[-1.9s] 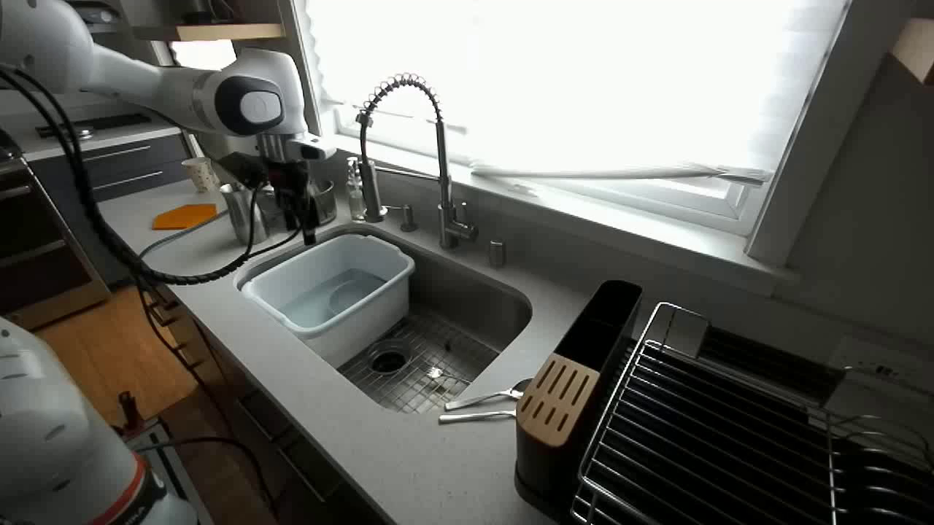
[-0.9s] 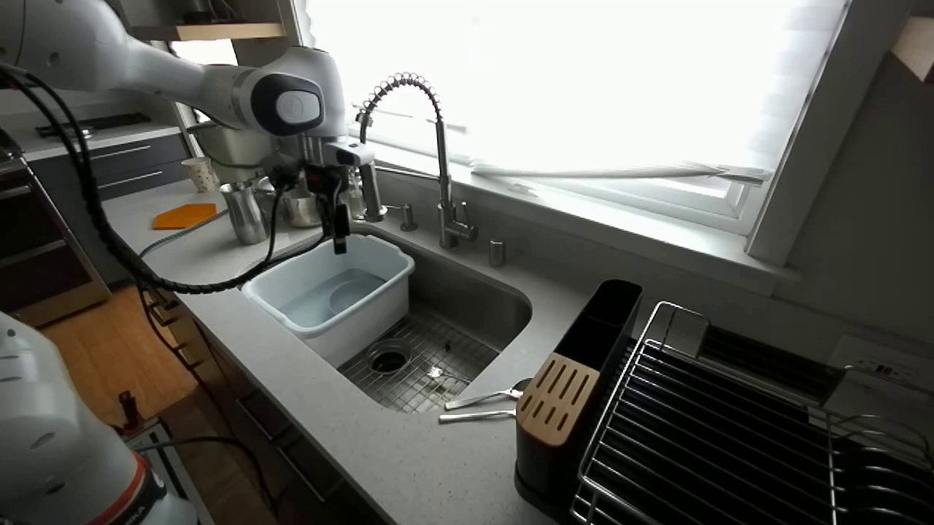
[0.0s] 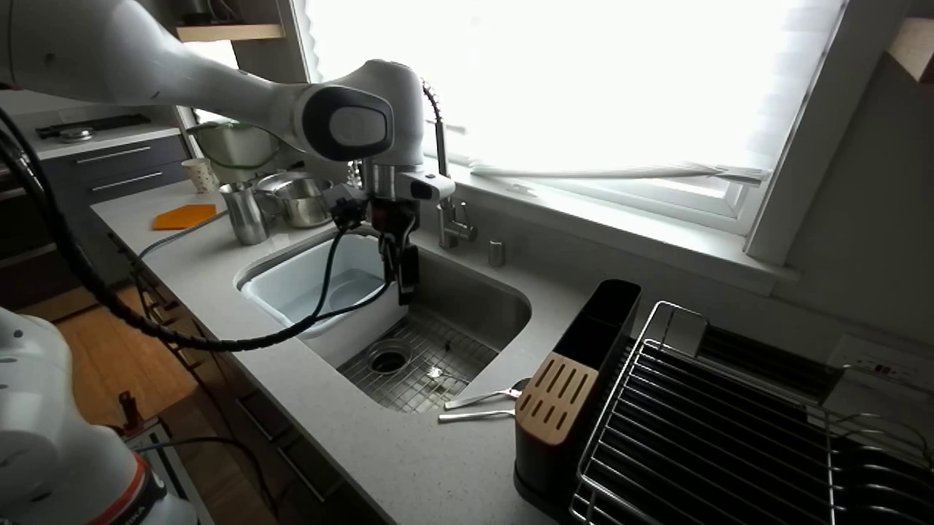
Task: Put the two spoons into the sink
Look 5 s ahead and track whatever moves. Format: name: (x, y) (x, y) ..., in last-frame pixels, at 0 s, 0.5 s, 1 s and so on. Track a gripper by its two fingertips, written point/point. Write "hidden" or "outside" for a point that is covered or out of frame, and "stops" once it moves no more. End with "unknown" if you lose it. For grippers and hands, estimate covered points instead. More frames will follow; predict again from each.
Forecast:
gripper: (406, 304)/(392, 283) (405, 301)/(390, 280) (436, 334)/(417, 314) (477, 386)/(451, 358) (490, 409)/(466, 374) (493, 413)/(477, 373) (493, 425)/(480, 383) (492, 426)/(482, 394) (493, 415)/(489, 401) stops

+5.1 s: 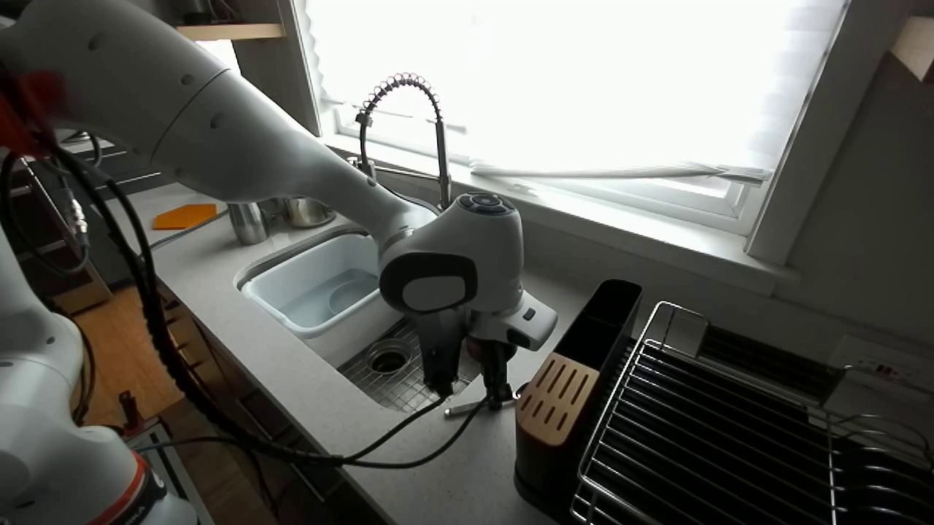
silver spoon: (493, 398) (495, 359) (458, 332) (440, 328) (437, 337) (434, 347) (440, 354) (449, 360) (453, 368) stops
silver spoon: (490, 403) (493, 363) (457, 337) (439, 332) (437, 342) (434, 351) (441, 358) (451, 365) (457, 372) (465, 377) (469, 378)
gripper: (495, 408)/(493, 404) (491, 371)/(489, 368) (458, 335)/(456, 333) (441, 331)/(439, 329) (440, 334)/(438, 332) (438, 351)/(435, 350) (449, 356)/(446, 354) (455, 364)/(453, 362) (457, 372)/(456, 370) (465, 377)/(456, 365) (471, 357)/(455, 334)

